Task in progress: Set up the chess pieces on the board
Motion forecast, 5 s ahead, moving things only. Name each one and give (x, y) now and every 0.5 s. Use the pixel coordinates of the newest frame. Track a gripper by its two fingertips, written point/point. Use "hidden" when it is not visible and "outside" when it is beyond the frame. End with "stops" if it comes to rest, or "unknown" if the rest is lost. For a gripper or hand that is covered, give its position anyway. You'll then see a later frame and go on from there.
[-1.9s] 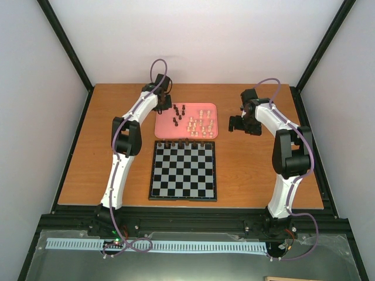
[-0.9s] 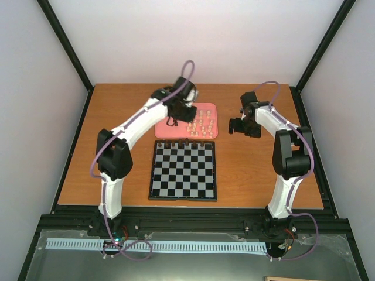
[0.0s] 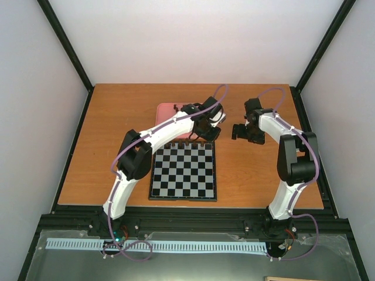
robot's left gripper: (213, 138)/(215, 139) (210, 144)/(211, 145) (210, 143)/(211, 144) (209, 144)/(211, 145) (207, 143)/(210, 145) (208, 141)/(212, 144) (206, 130)/(217, 135) (169, 110)/(179, 111) (168, 119)/(174, 120) (171, 119)/(177, 119) (173, 120)/(174, 120)
robot's right gripper: (234, 138)/(254, 142) (234, 139)/(253, 143) (234, 139)/(253, 143) (234, 139)/(253, 143) (234, 139)/(253, 143) (234, 139)/(253, 143) (234, 136)/(253, 140) (232, 128)/(252, 132) (232, 131)/(251, 135) stops

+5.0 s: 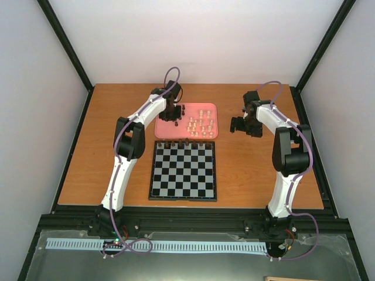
dark chess pawn: (174, 119) hidden hidden hidden hidden hidden hidden (159, 151) stops
robot's left gripper: (173, 120)/(174, 120) (169, 114)/(171, 114) (155, 126)/(156, 126) (158, 151)/(159, 151) (160, 150)/(162, 150) (160, 149)/(162, 149) (159, 150)/(161, 150) (158, 151)/(161, 151) (156, 150)/(163, 150) (164, 119)/(173, 120) (175, 121)/(182, 122)

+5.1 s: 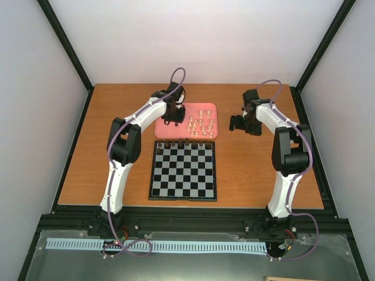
robot's left gripper: (175, 120)/(182, 121) (173, 124)/(179, 124) (176, 122)/(178, 122) (176, 122)/(177, 122) (174, 117)/(175, 117) (165, 118)/(166, 118) (167, 145)/(168, 145) stops

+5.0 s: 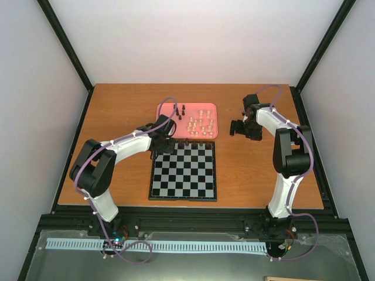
robot's left gripper: (168, 147)/(169, 148) (167, 148)/(169, 148) (166, 148)/(168, 148) (163, 150)/(168, 151) (167, 132)/(174, 133) (177, 114)/(184, 115) (178, 118)/(184, 119) (177, 118)/(182, 118) (179, 117)/(180, 117) (174, 115)/(175, 115) (169, 130)/(171, 130)

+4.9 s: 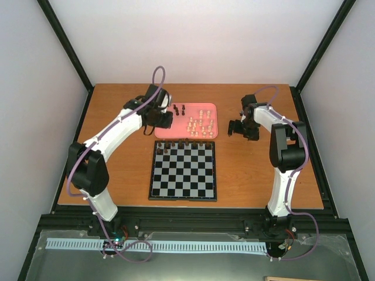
robot's left gripper: (169, 123)/(170, 123) (173, 146)/(174, 146) (175, 148)/(176, 148) (174, 151)/(175, 151) (173, 151)/(174, 151) (173, 151)/(176, 151) (173, 146)/(178, 148) (171, 115)/(179, 116) (173, 112)/(181, 112) (172, 114)/(179, 114) (174, 112)/(177, 112)

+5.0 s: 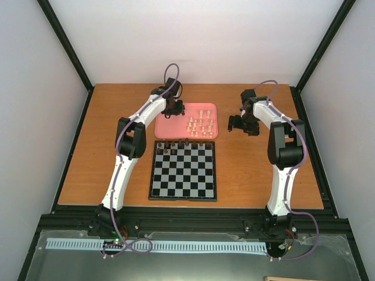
robot's left gripper: (174, 112)/(177, 112) (173, 112)/(175, 112) (173, 121)/(174, 121) (181, 144)/(182, 145) (180, 148)/(182, 149) (181, 150)/(182, 150) (182, 150)/(183, 150) (181, 150)/(183, 150) (180, 149)/(184, 151) (177, 146)/(186, 149) (181, 111)/(191, 114)

